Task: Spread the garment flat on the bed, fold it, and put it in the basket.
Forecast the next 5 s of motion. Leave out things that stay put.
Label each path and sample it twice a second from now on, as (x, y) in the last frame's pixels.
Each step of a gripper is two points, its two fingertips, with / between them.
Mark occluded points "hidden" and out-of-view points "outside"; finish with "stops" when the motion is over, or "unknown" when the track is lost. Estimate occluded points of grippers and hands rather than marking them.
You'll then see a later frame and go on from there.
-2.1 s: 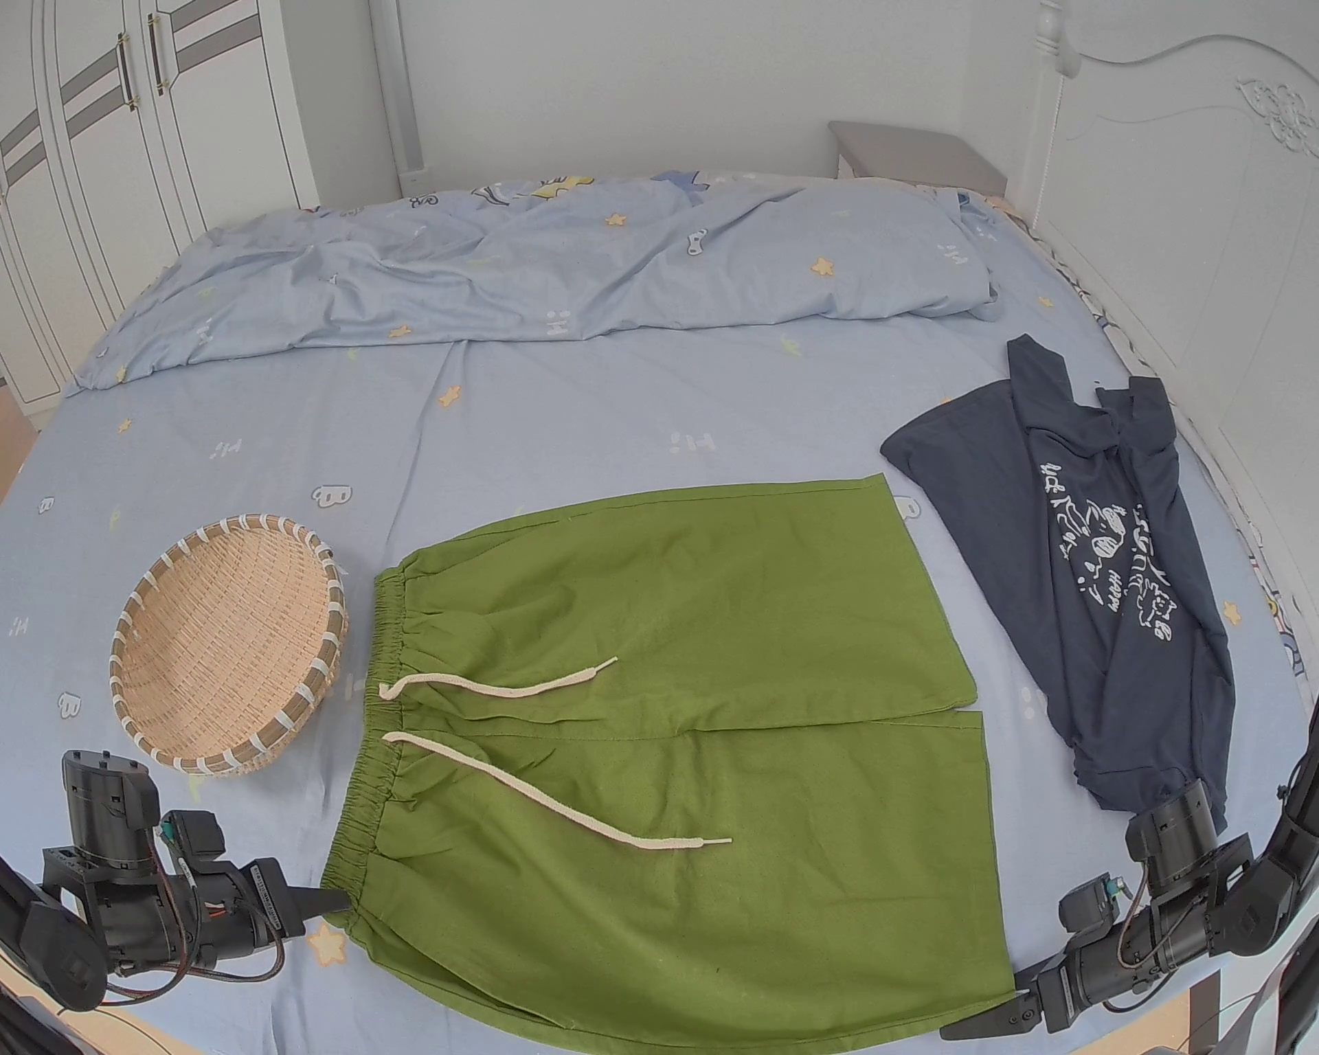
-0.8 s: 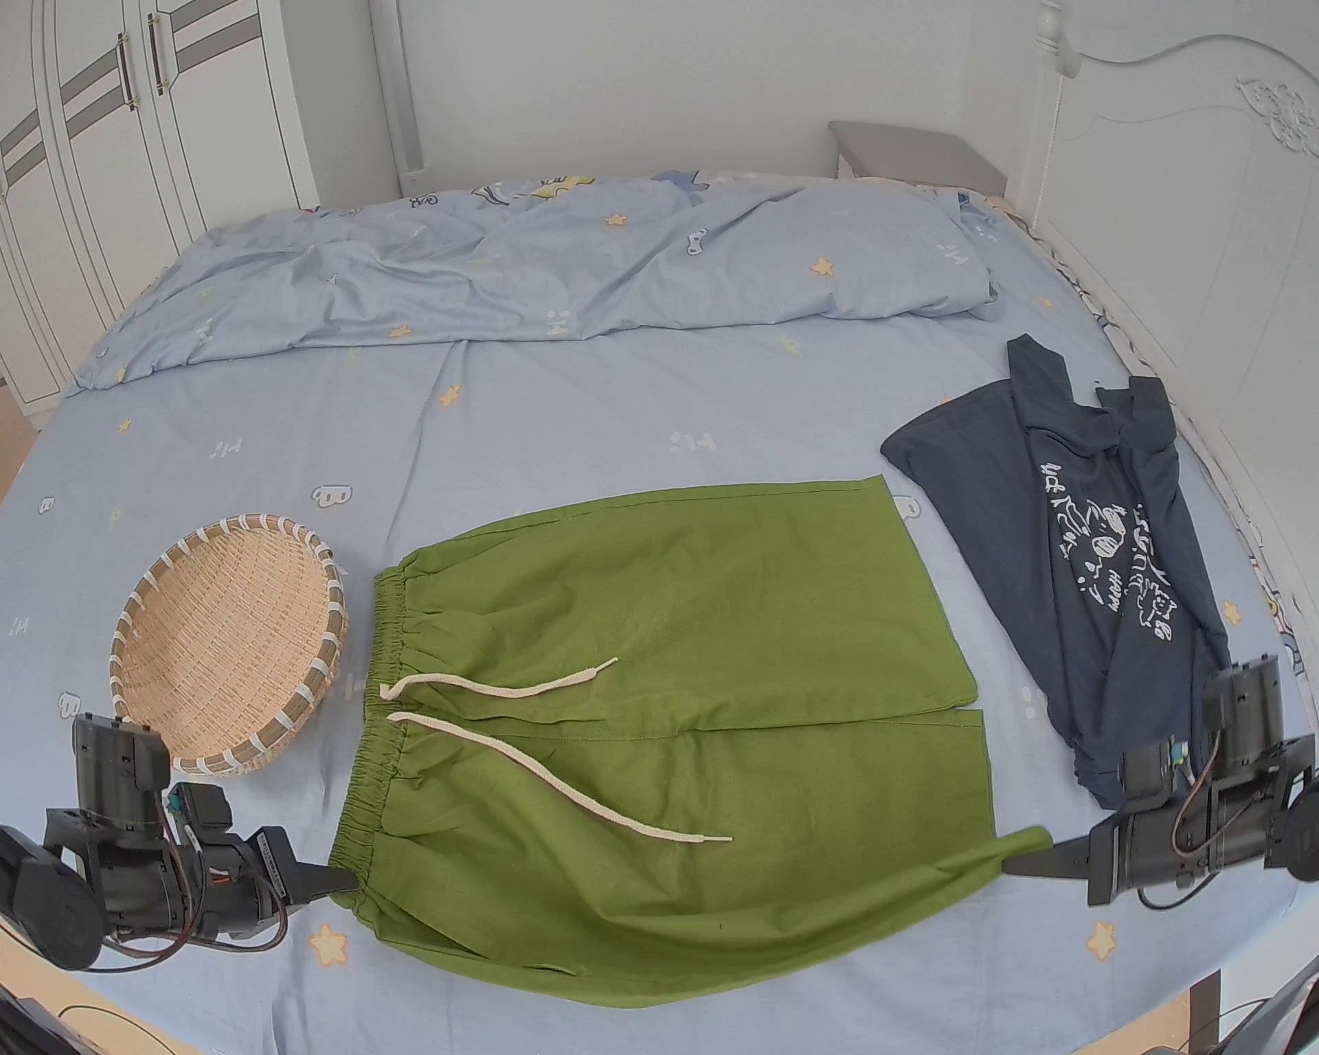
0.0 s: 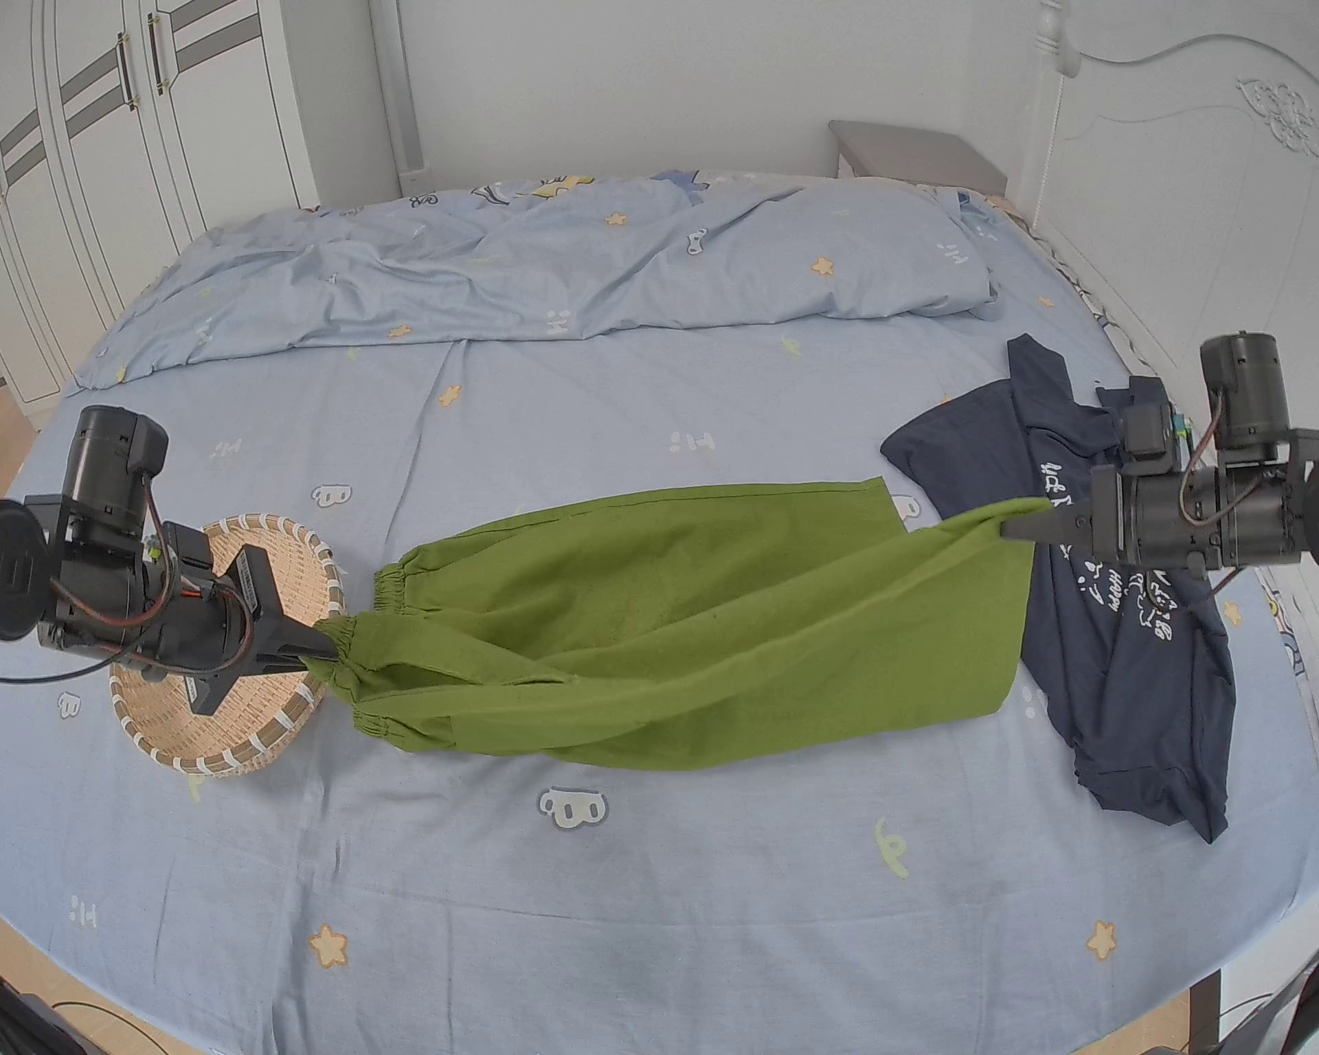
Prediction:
green drawstring shorts: (690, 635) (695, 614) (701, 600) (699, 591) (696, 592) (685, 605) (667, 608) stops
robot's left gripper: (320, 649)/(327, 641) (300, 605)/(306, 598) (332, 579)/(338, 572) (338, 560)/(344, 553) (345, 563)/(351, 556) (346, 558)/(355, 548) (327, 579)/(393, 507) (375, 612)/(446, 542) (377, 755)/(445, 703) (347, 792)/(403, 735) (349, 761)/(399, 706)
robot's right gripper: (998, 532)/(1003, 533) (946, 459)/(951, 461) (934, 431)/(940, 433) (917, 422)/(922, 424) (905, 417)/(911, 419) (896, 431)/(905, 434) (863, 446)/(925, 467) (898, 515)/(958, 535) (939, 563)/(994, 582) (960, 560)/(1009, 579) (960, 560)/(1009, 579)

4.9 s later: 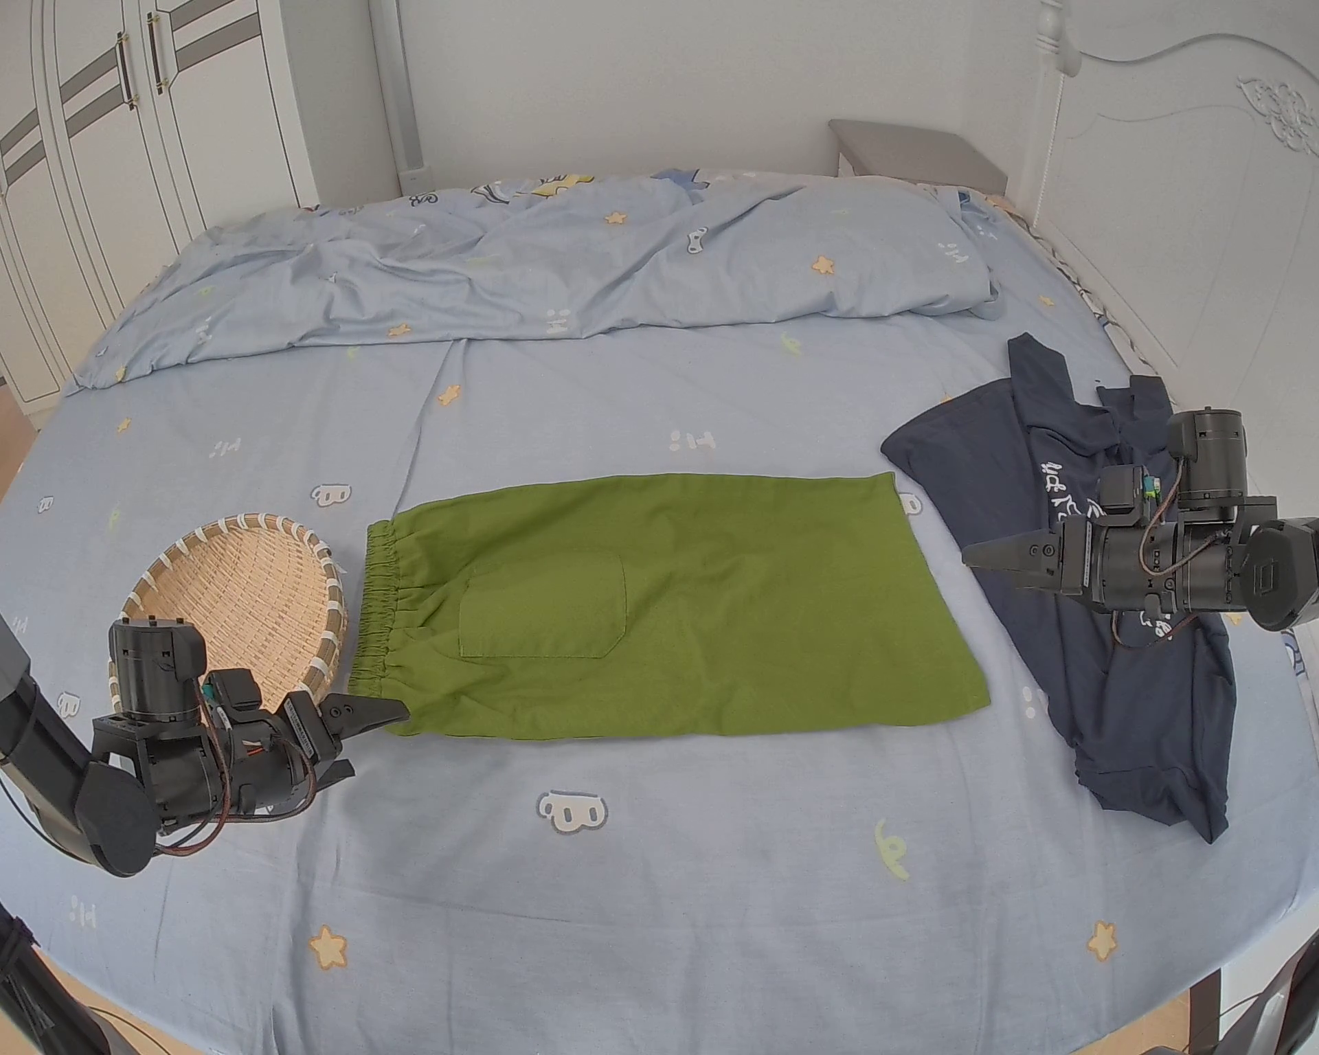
round wicker basket: (229, 645) (226, 643) (218, 638) (209, 629) (203, 621) (198, 613) stops
robot's left gripper: (346, 760)/(397, 705) (361, 739)/(410, 688) (360, 724)/(408, 673) (350, 706)/(396, 654) (367, 673)/(408, 628) (366, 655)/(408, 616) (378, 643)/(421, 603) (399, 628)/(410, 618) (389, 623)/(396, 616) (375, 614)/(381, 608) (377, 613)/(383, 607)
robot's right gripper: (960, 561)/(1009, 580) (960, 559)/(1009, 578) (959, 560)/(1008, 579) (959, 563)/(1008, 582) (956, 564)/(1005, 581) (953, 570)/(1002, 586) (953, 571)/(1003, 587) (954, 572)/(1003, 588) (953, 587)/(1003, 601) (924, 622)/(975, 634) (889, 627)/(940, 638)

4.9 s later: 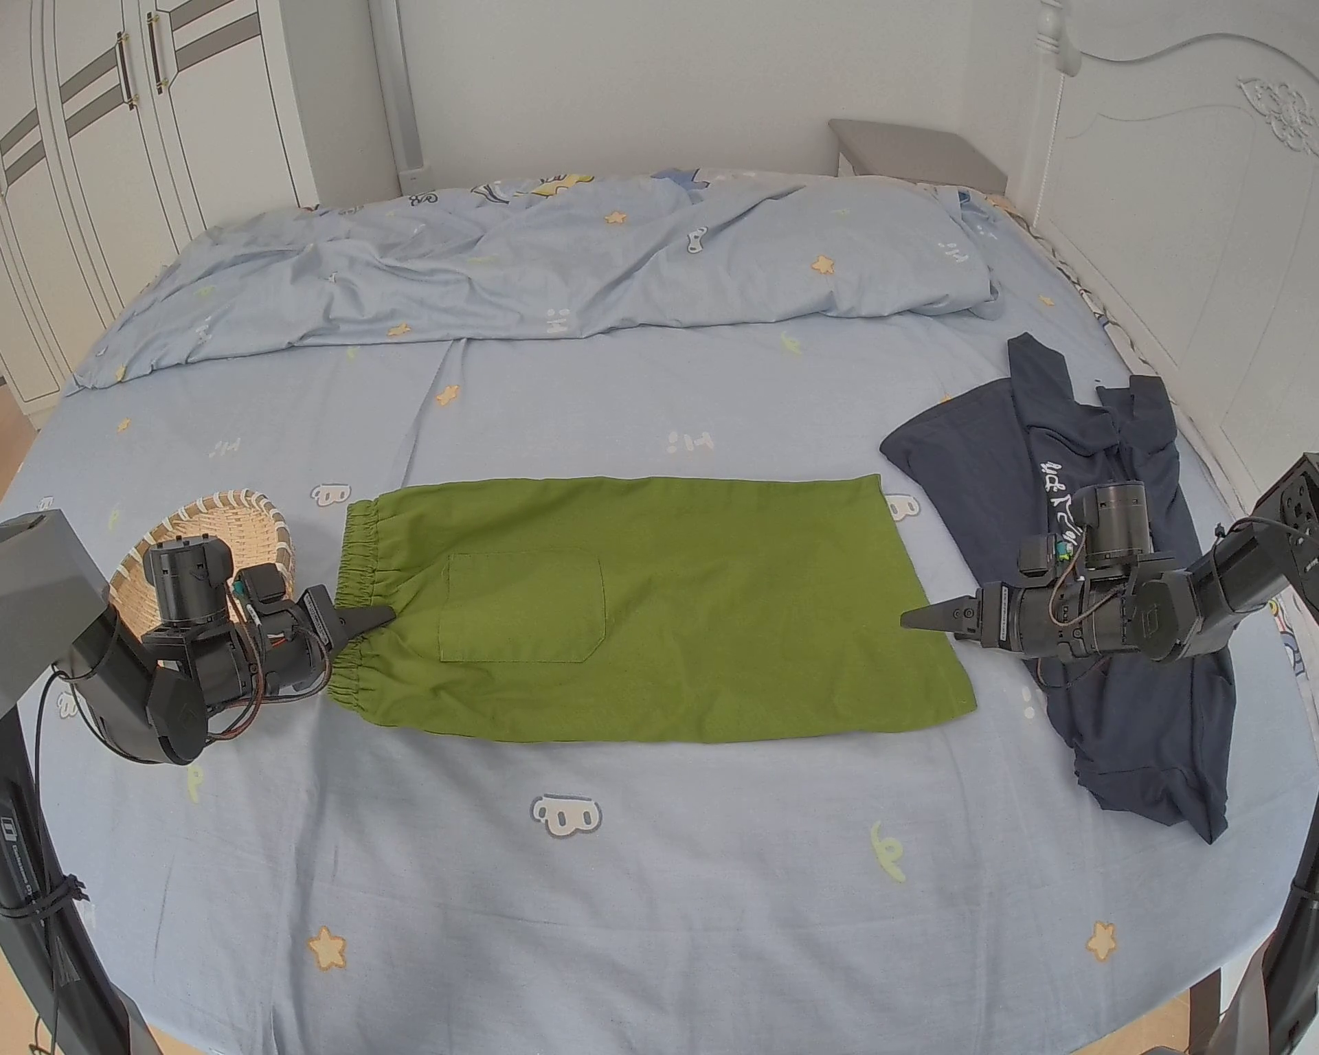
green drawstring shorts: (641, 608) (641, 608) (645, 610) (650, 612) (662, 635) (682, 694) (682, 847) (666, 876) (650, 905) (597, 893) (539, 876)
robot's left gripper: (377, 614)/(383, 608) (377, 613)/(383, 607) (377, 613)/(383, 607) (375, 612)/(381, 606) (375, 639)/(381, 631) (374, 689)/(382, 683) (357, 856)/(366, 854) (339, 919)/(348, 919) (330, 927)/(340, 927) (282, 904)/(293, 904) (190, 783)/(203, 785)
robot's right gripper: (898, 623)/(948, 635) (869, 643)/(919, 654) (877, 646)/(907, 658) (908, 639)/(912, 641) (941, 633)/(945, 636) (985, 688)/(989, 689) (993, 853)/(997, 853) (990, 910)/(994, 909) (955, 922)/(999, 909) (958, 858)/(1001, 851) (967, 719)/(1011, 722)

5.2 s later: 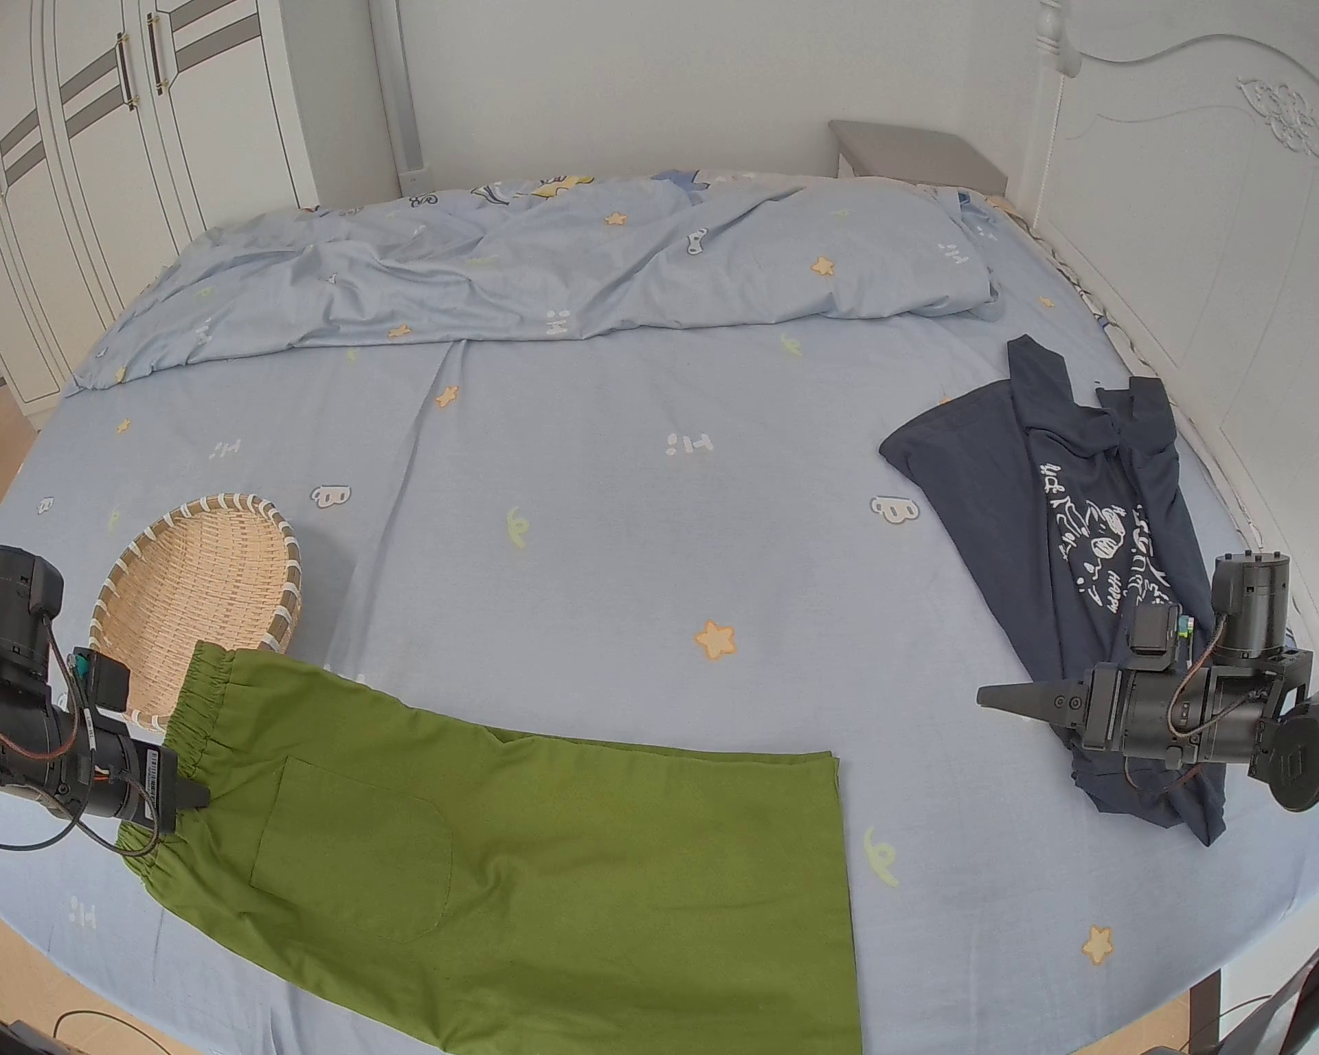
green drawstring shorts: (524, 876) (550, 873) (608, 882) (649, 889) (669, 890) (675, 897) stops
robot's left gripper: (188, 781)/(201, 785) (293, 786)/(310, 792) (501, 861)/(524, 870) (652, 880)/(679, 883) (734, 872)/(761, 876) (731, 887)/(811, 900) (782, 802)/(937, 814) (544, 810)/(635, 797) (466, 861)/(540, 847) (513, 894)/(589, 887) (541, 891)/(614, 879)

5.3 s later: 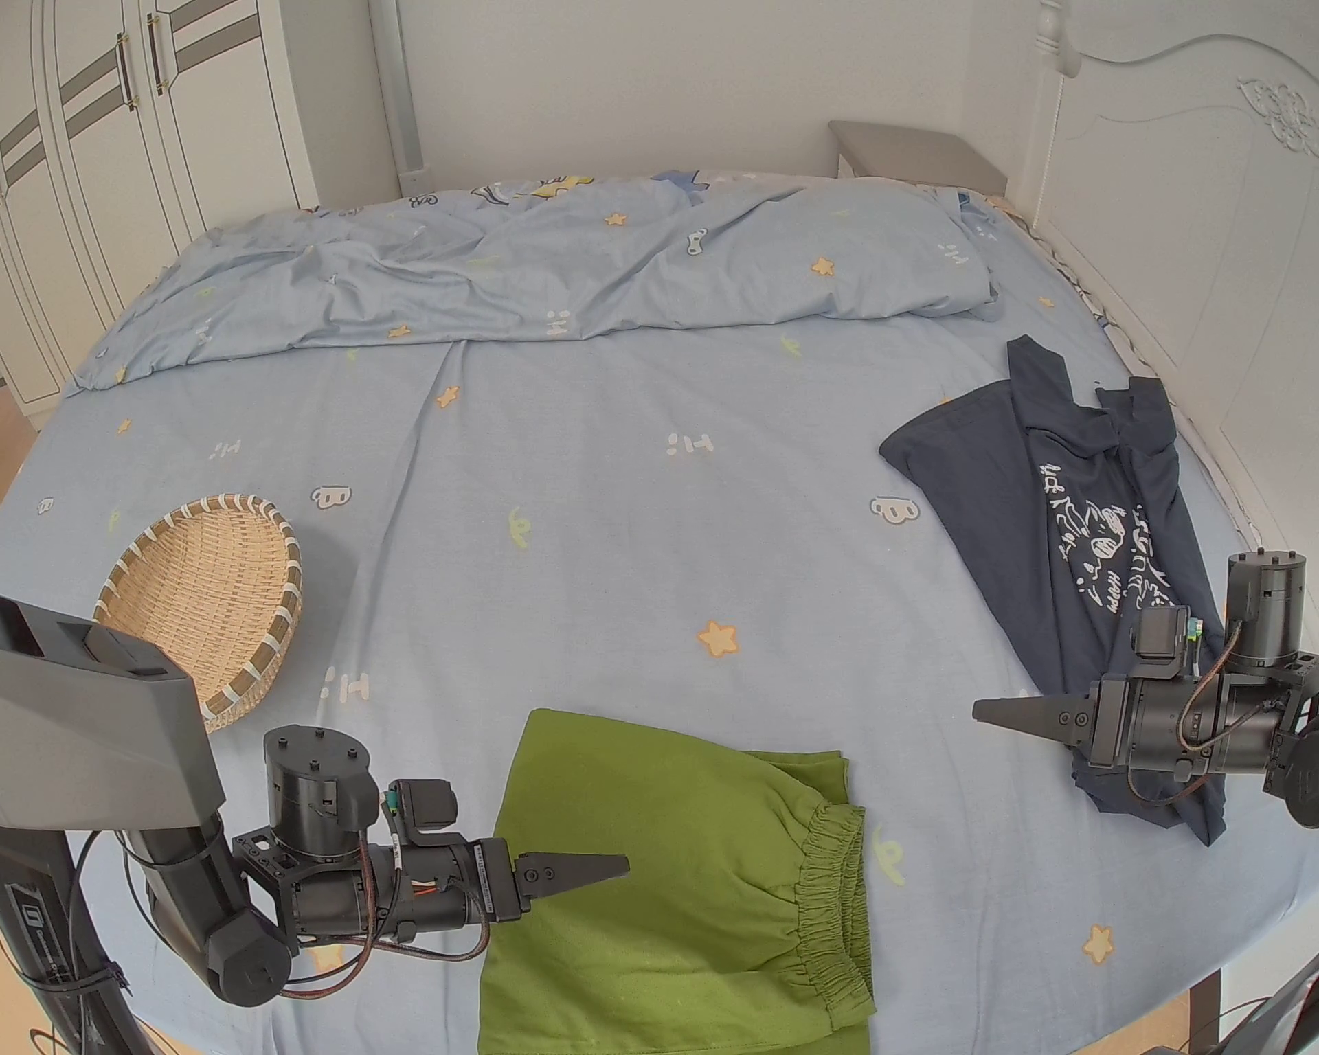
green drawstring shorts: (676, 900) (676, 900) (676, 898) (643, 882) (591, 861) (521, 777) (525, 779) (531, 761) (518, 668) (469, 558) (416, 522)
round wicker basket: (196, 614) (196, 614) (196, 614) (196, 614) (196, 614) (196, 614) (242, 619) (296, 626) (337, 634) stops
robot's left gripper: (552, 869)/(617, 858) (552, 889)/(618, 879) (579, 891)/(585, 890) (557, 862)/(564, 860) (526, 825)/(534, 823) (481, 716)/(489, 714) (486, 721)/(494, 719) (496, 731)/(504, 730) (505, 612)/(513, 612) (464, 484)/(471, 484) (385, 409)/(392, 408)
robot's right gripper: (969, 713)/(1012, 711) (969, 715)/(1012, 712) (967, 718)/(1010, 714) (970, 714)/(1014, 712) (970, 712)/(1015, 711) (966, 717)/(1012, 715) (967, 716)/(1013, 714) (967, 716)/(1013, 714) (975, 706)/(1020, 704) (986, 692)/(1031, 688) (988, 686)/(1033, 683)

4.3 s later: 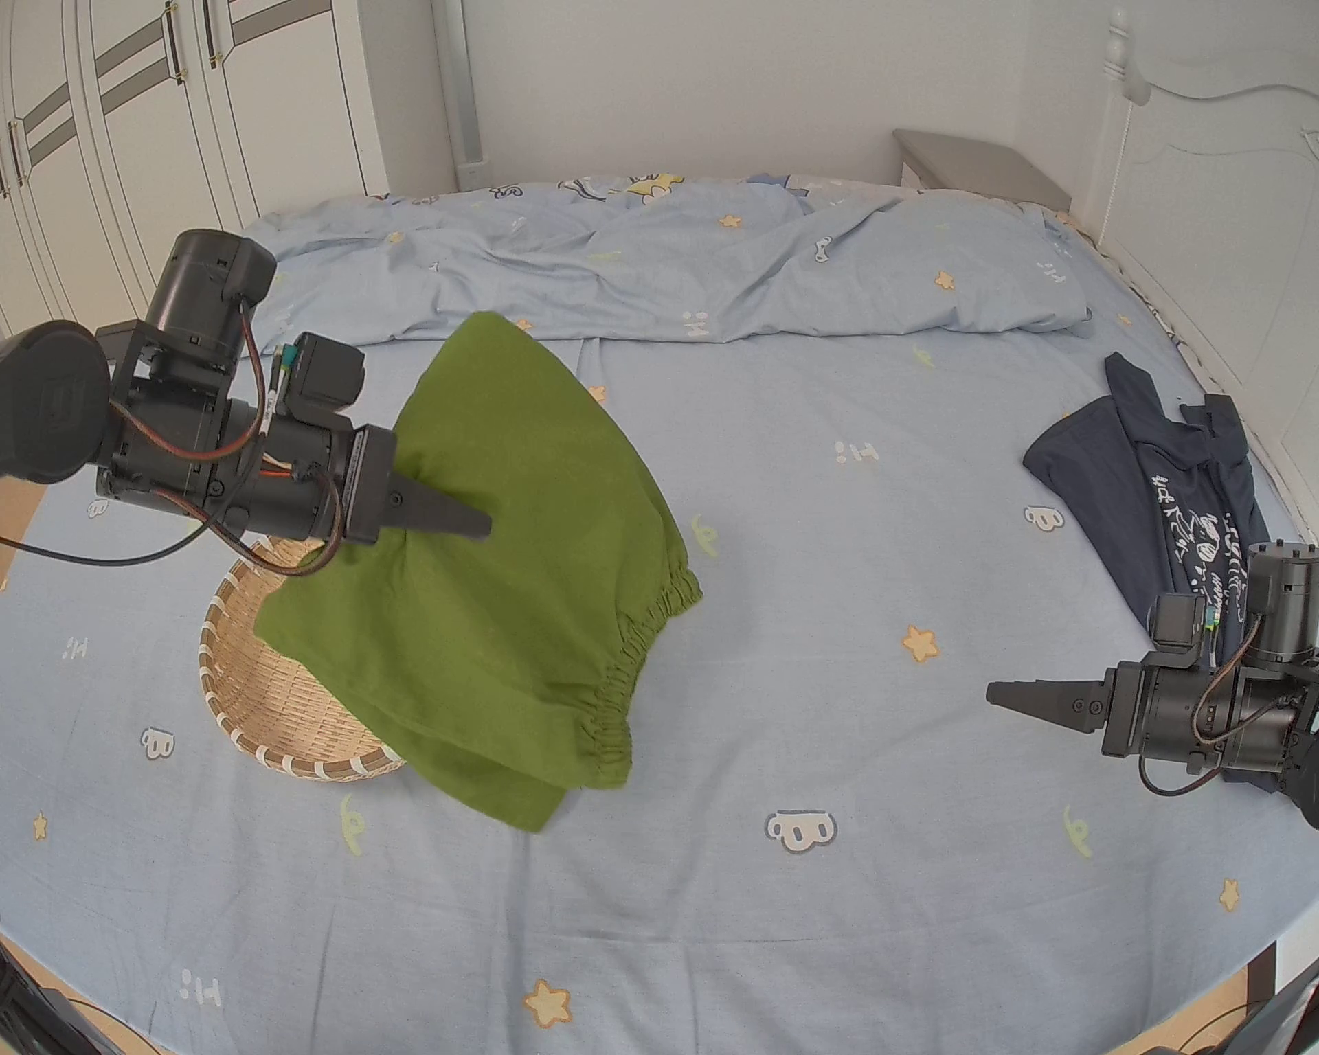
green drawstring shorts: (491, 573) (437, 537) (384, 501) (361, 527) (359, 596) (359, 612) stops
robot's left gripper: (474, 513)/(482, 512) (435, 435)/(442, 435) (334, 367)/(341, 365) (317, 430)/(324, 428) (294, 534)/(300, 532) (287, 568)/(294, 567) (281, 593)/(323, 591) (199, 538)/(288, 534) (128, 508)/(225, 502) (7, 685)/(94, 706) (39, 900)/(125, 938)
robot's right gripper: (983, 696)/(1027, 693) (987, 689)/(1033, 685) (989, 687)/(1034, 683) (984, 701)/(1032, 694) (987, 708)/(1034, 696) (986, 710)/(1033, 698) (984, 712)/(1031, 699) (982, 715)/(1030, 701) (1031, 711)/(1076, 684) (1150, 886)/(1183, 814) (1193, 957)/(1238, 886)

